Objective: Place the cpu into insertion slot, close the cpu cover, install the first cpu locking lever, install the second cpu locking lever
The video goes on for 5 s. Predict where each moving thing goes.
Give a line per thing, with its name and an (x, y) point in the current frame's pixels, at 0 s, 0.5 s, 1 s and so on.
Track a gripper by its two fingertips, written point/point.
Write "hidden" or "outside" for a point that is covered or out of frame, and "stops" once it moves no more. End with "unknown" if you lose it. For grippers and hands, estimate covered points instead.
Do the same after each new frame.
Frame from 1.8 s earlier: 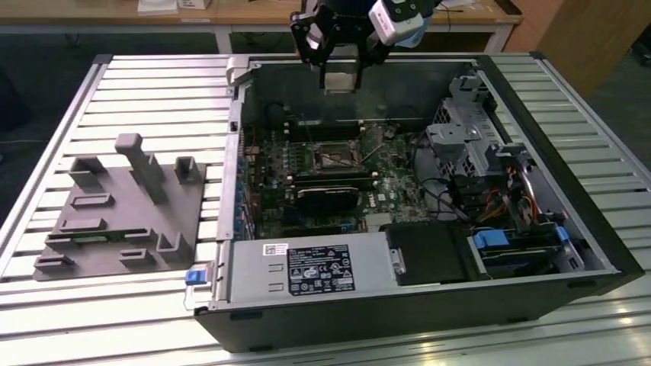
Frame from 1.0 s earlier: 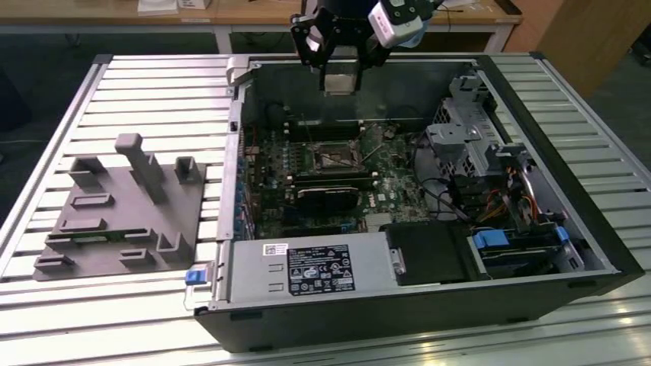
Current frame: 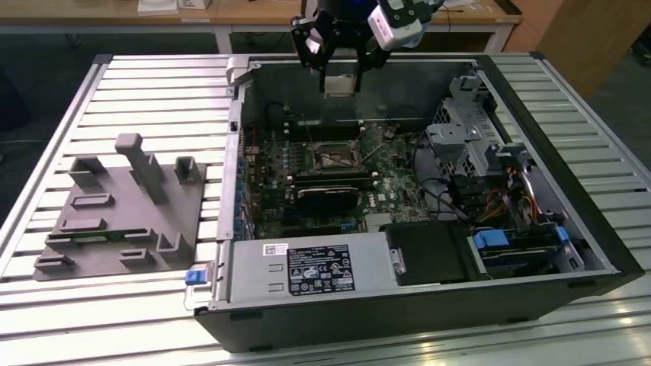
silver square CPU: (339, 85) (339, 86) (339, 87) (339, 88) (338, 90) (338, 93) (337, 97) (337, 101) (337, 106) (337, 111) (336, 116)
gripper: (353, 99)/(324, 100) (353, 100)/(324, 100) (353, 101)/(324, 101) (352, 102)/(324, 102) (352, 103)/(324, 103) (352, 105)/(324, 106) (351, 110)/(324, 110) (351, 114)/(324, 115) (350, 118)/(323, 119) (350, 122)/(323, 123) (349, 126)/(323, 127)

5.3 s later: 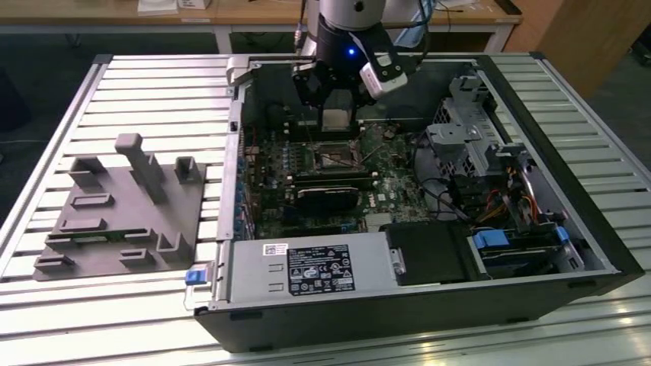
silver square CPU: (336, 119) (335, 122) (335, 126) (334, 129) (334, 133) stops
gripper: (349, 129)/(323, 129) (348, 132)/(323, 133) (348, 136)/(323, 137) (347, 140)/(322, 141) (347, 143)/(322, 144) (347, 144)/(322, 145) (347, 145)/(322, 145) stops

